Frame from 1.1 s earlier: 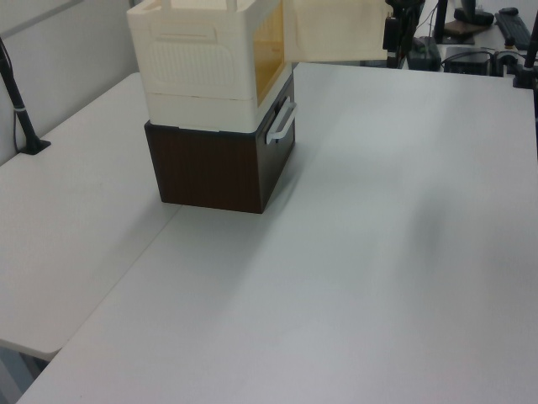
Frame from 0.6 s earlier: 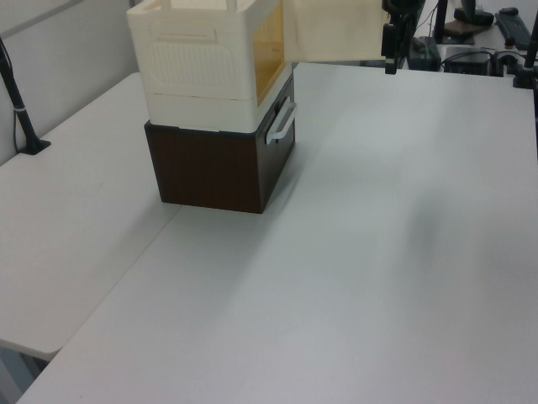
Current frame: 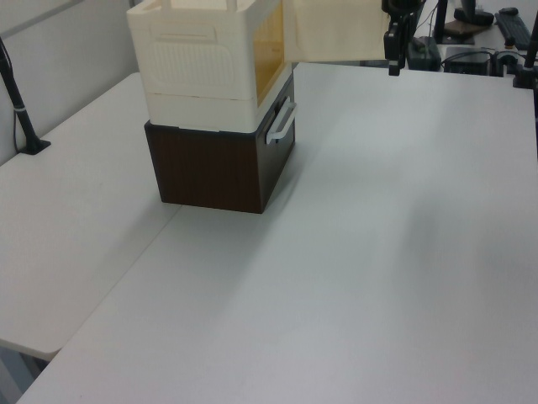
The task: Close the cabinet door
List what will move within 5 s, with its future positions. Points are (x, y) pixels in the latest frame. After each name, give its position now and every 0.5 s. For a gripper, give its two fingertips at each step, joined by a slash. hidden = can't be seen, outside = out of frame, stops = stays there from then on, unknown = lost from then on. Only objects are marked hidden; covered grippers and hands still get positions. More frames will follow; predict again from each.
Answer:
cream plastic cabinet door: (340, 25) (340, 25) (340, 25) (340, 25) (340, 25) (338, 28) (330, 39) (295, 50) (271, 52) stops
gripper: (399, 67)/(394, 75) (398, 68)/(398, 68) (397, 13)/(397, 13) outside outside outside (359, 13)/(358, 13) (308, 36)/(308, 36) (286, 29)/(286, 30) (275, 22)/(275, 22) (273, 22)/(273, 22)

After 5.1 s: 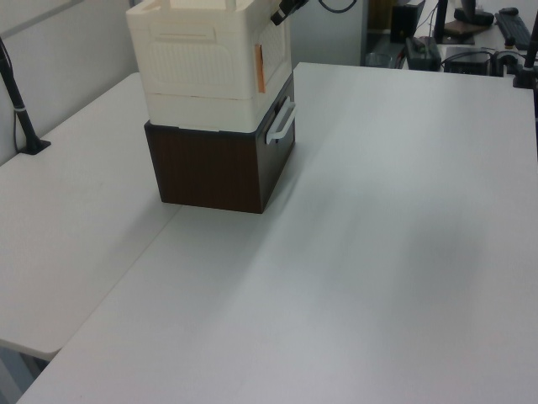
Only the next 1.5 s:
gripper: (274, 23)/(273, 23) (305, 74)/(305, 74) (367, 83)/(367, 83) (398, 78)/(398, 82)

